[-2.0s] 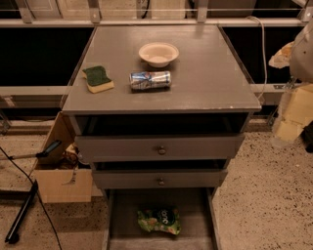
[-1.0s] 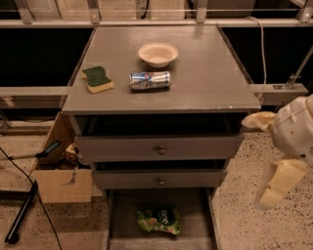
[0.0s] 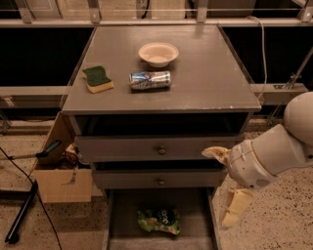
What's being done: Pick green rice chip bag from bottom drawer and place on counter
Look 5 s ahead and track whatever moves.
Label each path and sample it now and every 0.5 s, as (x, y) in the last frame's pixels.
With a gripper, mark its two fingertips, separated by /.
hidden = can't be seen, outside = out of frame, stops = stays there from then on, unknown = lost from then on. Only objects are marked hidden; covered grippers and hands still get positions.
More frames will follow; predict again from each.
white robot gripper: (202, 153)/(224, 227) (201, 156)/(216, 228) (201, 159)/(203, 221) (208, 163)/(207, 222) (211, 166)/(210, 225) (199, 178)/(196, 231) (193, 196)/(184, 241) (189, 197)/(178, 241) (184, 199)/(173, 240) (177, 196)/(166, 237) (176, 192)/(165, 233)

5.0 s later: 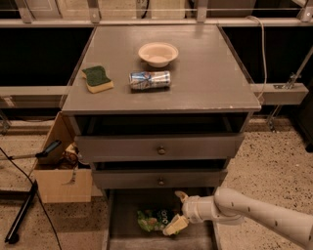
green rice chip bag: (159, 220) (159, 220) (159, 220) (159, 220) (159, 220) (158, 221) (151, 228) (151, 229) (151, 229) (152, 230) (154, 230)
white robot gripper: (176, 192)/(165, 233) (174, 197)/(164, 237) (173, 207)/(165, 244) (172, 210)/(163, 247) (168, 209)/(159, 244) (166, 210)/(156, 241) (158, 219)/(154, 233) (158, 222)/(156, 230) (157, 222)/(156, 227) (157, 221)/(156, 226) (160, 221)/(159, 225)

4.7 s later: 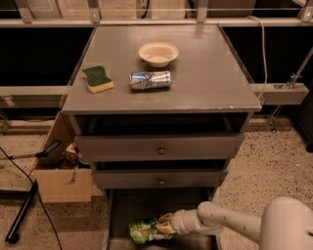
green rice chip bag: (152, 230) (156, 230) (163, 226) (170, 220) (173, 214) (184, 200) (195, 191) (203, 186) (203, 177) (200, 165) (199, 147)
white robot gripper: (157, 221)/(156, 225) (162, 221)/(161, 225) (170, 219)/(170, 223) (178, 214)/(178, 218) (181, 207)/(180, 210) (192, 193)/(191, 197) (203, 183)/(203, 187) (213, 176)/(213, 181) (213, 166)/(213, 171) (210, 152)/(210, 157) (209, 132)/(209, 137)

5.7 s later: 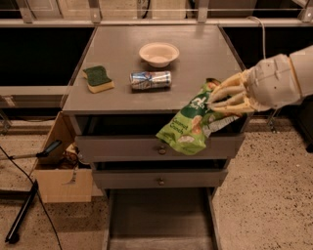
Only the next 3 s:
green rice chip bag: (199, 119) (195, 100) (191, 87) (200, 87) (208, 87) (215, 88) (217, 88)
white robot gripper: (208, 101)/(208, 106) (203, 82)/(204, 86) (196, 67)/(197, 71) (206, 70)/(206, 74) (216, 73)/(216, 76) (224, 75)/(224, 79) (225, 75)/(225, 79)

